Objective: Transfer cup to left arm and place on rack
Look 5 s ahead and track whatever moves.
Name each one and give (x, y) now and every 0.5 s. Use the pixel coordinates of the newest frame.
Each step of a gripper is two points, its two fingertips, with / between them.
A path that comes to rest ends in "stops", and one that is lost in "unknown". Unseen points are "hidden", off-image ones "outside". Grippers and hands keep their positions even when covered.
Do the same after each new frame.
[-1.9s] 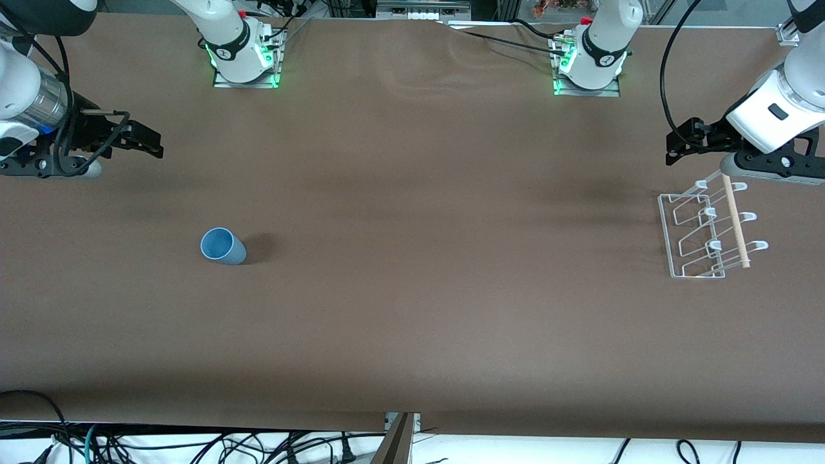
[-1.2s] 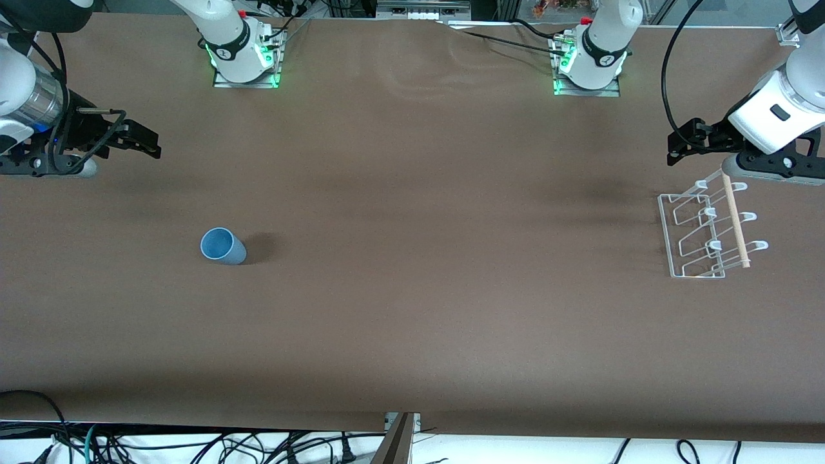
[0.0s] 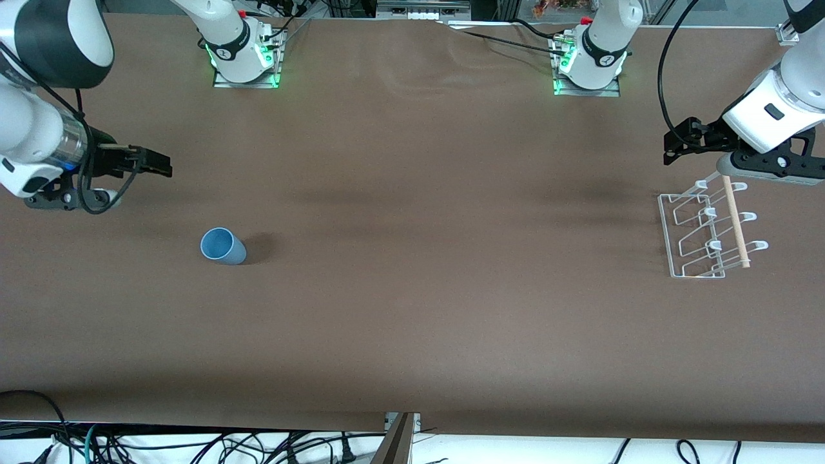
blue plastic cup: (223, 246) (223, 246) (223, 246) (223, 246) (224, 246) (224, 246) (233, 246) (271, 241) (353, 223) (388, 208) (423, 193)
robot's left gripper: (666, 160)/(718, 167) (666, 160)/(718, 167) (666, 160)/(718, 167) (666, 160)/(718, 167) (664, 161)/(716, 168) (662, 163)/(714, 170) (662, 163)/(713, 170) (648, 166)/(698, 175) (573, 155)/(612, 173) (536, 158)/(562, 196) (496, 167)/(509, 213)
robot's right gripper: (124, 173)/(168, 172) (135, 192)/(177, 191) (157, 217)/(194, 214) (168, 236)/(204, 233) (175, 245)/(210, 242) (193, 247)/(218, 245) (212, 249)/(214, 249) (258, 240)/(260, 241) (353, 214)/(355, 215) (412, 191)/(414, 192) (428, 178)/(430, 179)

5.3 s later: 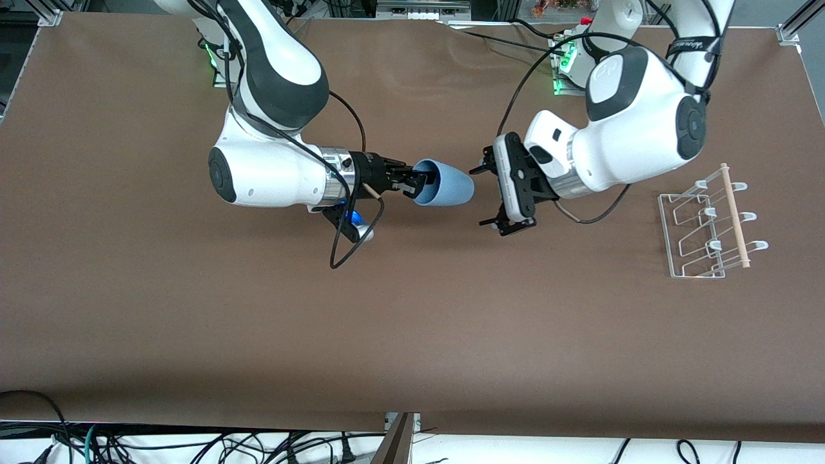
blue plastic cup: (443, 184) (442, 184) (445, 182) (456, 184) (474, 186) (562, 183) (655, 173) (693, 172) (715, 165) stops
robot's left gripper: (473, 174)/(483, 220) (446, 164)/(452, 209) (438, 168)/(442, 204) (445, 170)/(448, 206) (476, 171)/(479, 207) (565, 169)/(569, 203) (652, 156)/(667, 188) (688, 161)/(706, 190) (712, 151)/(728, 178) (720, 151)/(734, 177) (718, 155)/(730, 180)
robot's right gripper: (430, 176)/(432, 177) (431, 176)/(433, 177) (435, 174)/(436, 175) (408, 175)/(425, 187) (288, 184)/(315, 204) (149, 181)/(186, 195) (133, 186)/(173, 198) (139, 177)/(180, 187) (137, 179)/(179, 186) (132, 180)/(174, 188) (131, 184)/(175, 188)

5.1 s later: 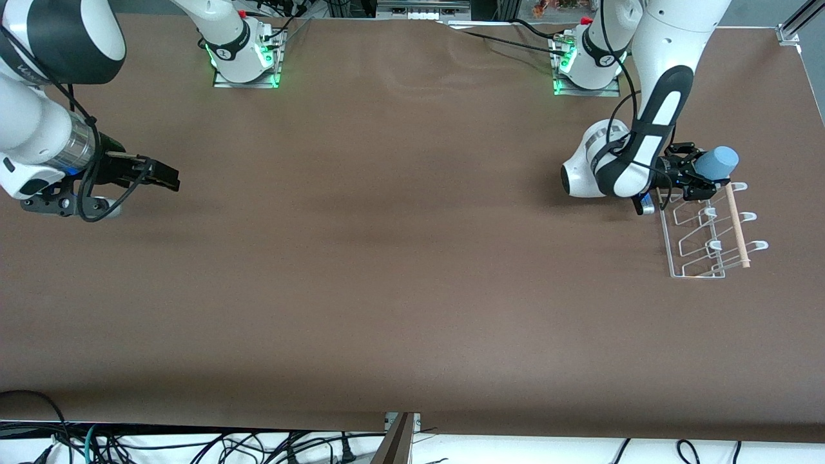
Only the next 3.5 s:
blue plastic cup: (715, 164) (712, 169) (698, 184) (687, 196) hidden hidden (687, 196) (687, 196)
robot's left gripper: (717, 156)/(729, 181) (714, 162)/(725, 187) (713, 162)/(727, 191) (695, 154)/(728, 176) (660, 164)/(705, 175) (645, 184)/(695, 195) (692, 187)/(749, 194) (679, 164)/(733, 168)

